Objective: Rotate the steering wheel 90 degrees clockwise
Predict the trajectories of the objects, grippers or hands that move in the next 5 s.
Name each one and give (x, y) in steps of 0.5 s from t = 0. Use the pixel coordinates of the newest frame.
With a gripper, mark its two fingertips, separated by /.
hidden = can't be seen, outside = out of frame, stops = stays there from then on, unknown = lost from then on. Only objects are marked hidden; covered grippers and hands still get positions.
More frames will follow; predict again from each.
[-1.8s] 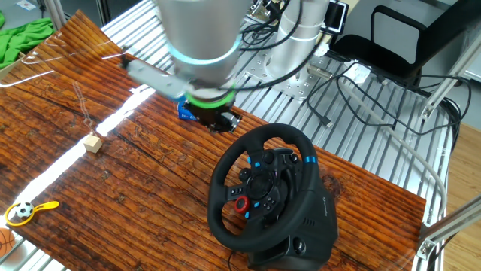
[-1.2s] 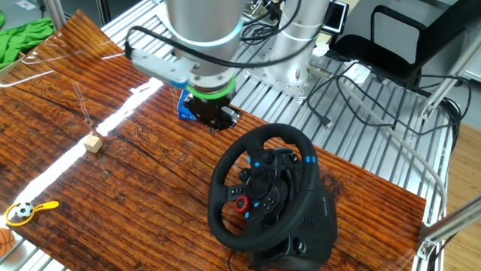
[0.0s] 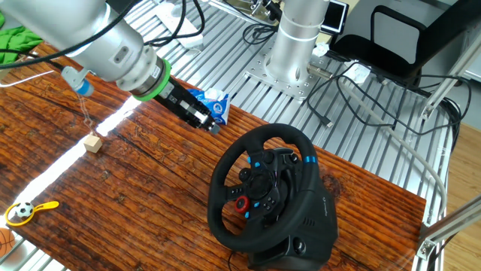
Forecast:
black two-finger gripper: (216, 130)/(217, 132) (216, 130)/(217, 132) (215, 131)/(217, 133) (214, 131)/(216, 133) (213, 132)/(216, 134) (213, 132)/(216, 134) (212, 132)/(215, 135) (212, 132)/(215, 135) (215, 132)/(217, 135) (224, 133)/(226, 135) (232, 134)/(234, 136)

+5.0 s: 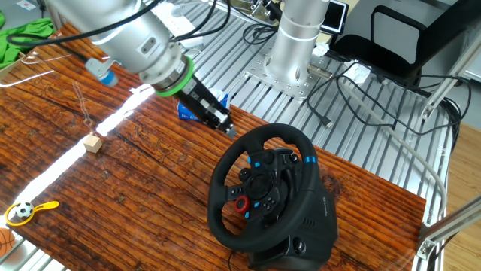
black two-finger gripper: (232, 134)/(234, 136) (247, 136)/(249, 138) (261, 137)/(263, 140) (263, 139)/(265, 142) (262, 141)/(264, 143) (261, 142)/(264, 144) (260, 142)/(263, 144) (260, 142)/(263, 144) (261, 142)/(264, 144) (267, 144)/(270, 146) (284, 152)/(286, 154)

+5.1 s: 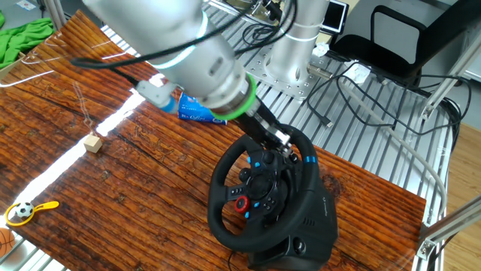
black two-finger gripper: (287, 154)/(289, 156) (295, 166)/(297, 168) (296, 177)/(298, 179) (296, 186)/(298, 188) (290, 197)/(292, 199) (283, 207)/(285, 209) (280, 214)/(282, 216) (280, 217)/(282, 219) (281, 214)/(283, 216) (281, 210)/(284, 213) (282, 207)/(285, 209)

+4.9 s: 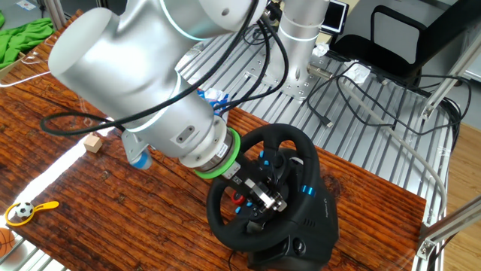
black two-finger gripper: (283, 206)/(285, 209) (282, 208)/(284, 210) (281, 209)/(283, 212) (281, 210)/(283, 212) (281, 210)/(283, 213) (280, 210)/(283, 212) (281, 211)/(283, 213) (279, 215)/(281, 217) (274, 219)/(276, 221) (269, 224)/(271, 226) (268, 225)/(270, 227)

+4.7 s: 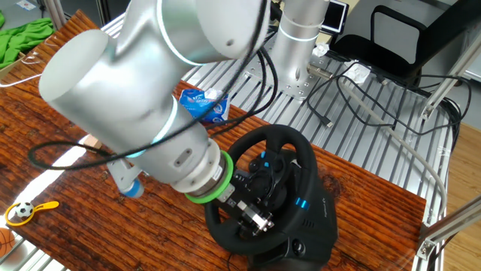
black two-finger gripper: (267, 226)/(269, 228) (269, 225)/(271, 227) (270, 223)/(272, 226) (272, 222)/(274, 225) (273, 227)/(275, 230) (272, 232)/(274, 235) (264, 236)/(267, 239) (259, 235)/(261, 237) (256, 234)/(258, 236) (257, 234)/(260, 236) (264, 233)/(266, 235)

